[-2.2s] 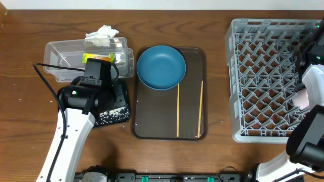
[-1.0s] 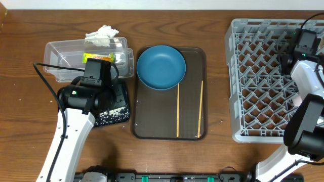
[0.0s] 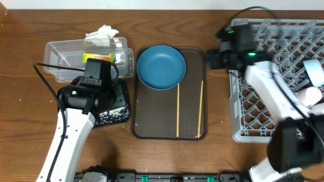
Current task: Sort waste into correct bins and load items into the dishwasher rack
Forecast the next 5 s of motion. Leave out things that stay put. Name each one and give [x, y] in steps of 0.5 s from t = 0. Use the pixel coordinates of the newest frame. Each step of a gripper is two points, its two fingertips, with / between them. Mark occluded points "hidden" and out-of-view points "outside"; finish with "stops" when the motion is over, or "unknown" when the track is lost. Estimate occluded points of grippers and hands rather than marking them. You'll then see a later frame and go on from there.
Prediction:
blue plate: [161, 67] [163, 71] [166, 76] [189, 61] [247, 22] hidden [307, 43] [290, 47] hidden [279, 51] [279, 51]
robot's right gripper: [201, 59]/[216, 58] [183, 72]/[187, 72] [189, 76]/[189, 76] [213, 55]/[213, 55] [313, 13]/[313, 13] outside [321, 43]/[321, 43] [285, 57]/[298, 55] [268, 60]/[297, 57] [217, 65]/[236, 63] [190, 99]/[203, 98]

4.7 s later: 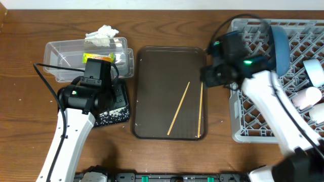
wooden chopstick: [200, 109] [200, 109] [200, 109] [201, 101] [217, 92] [245, 81] hidden hidden hidden hidden hidden
wooden chopstick: [179, 108] [179, 108] [179, 108] [179, 108] [179, 108] [179, 108] [179, 108] [179, 108] [178, 108] [183, 104] [208, 81]
robot's right gripper: [200, 79]/[215, 76] [190, 106]/[202, 104] [191, 109]/[201, 108] [195, 107]/[195, 107] [220, 75]/[220, 75] [246, 81]/[248, 81] [233, 74]/[243, 75] [183, 87]/[195, 86] [172, 108]/[183, 108] [179, 107]/[179, 107] [206, 75]/[206, 75]

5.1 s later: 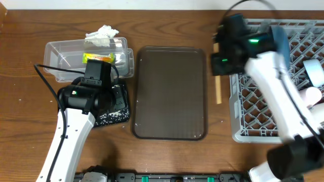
wooden chopstick: [217, 73] [239, 79] [244, 76] [241, 73] stops
robot's left gripper: [109, 105]/[125, 101] [109, 105]/[125, 100] [108, 105]/[125, 100] [109, 96]/[126, 94] [106, 112]/[123, 110] [86, 114]/[115, 111] stops
robot's right gripper: [219, 69]/[219, 69] [249, 77]/[249, 77] [244, 78]/[253, 78] [242, 66]/[269, 69] [251, 79]/[278, 84] [249, 107]/[277, 111] [243, 128]/[270, 132] [241, 128]/[269, 131] [237, 110]/[266, 106] [234, 104]/[262, 100] [233, 106]/[262, 101]

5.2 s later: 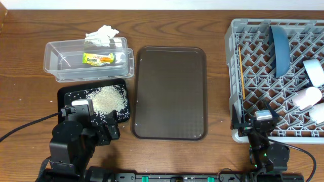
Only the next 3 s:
robot's left gripper: [85, 115]/[114, 112] [85, 115]/[114, 112] [81, 117]/[111, 113] [91, 107]/[117, 104] [92, 105]/[117, 102] stops

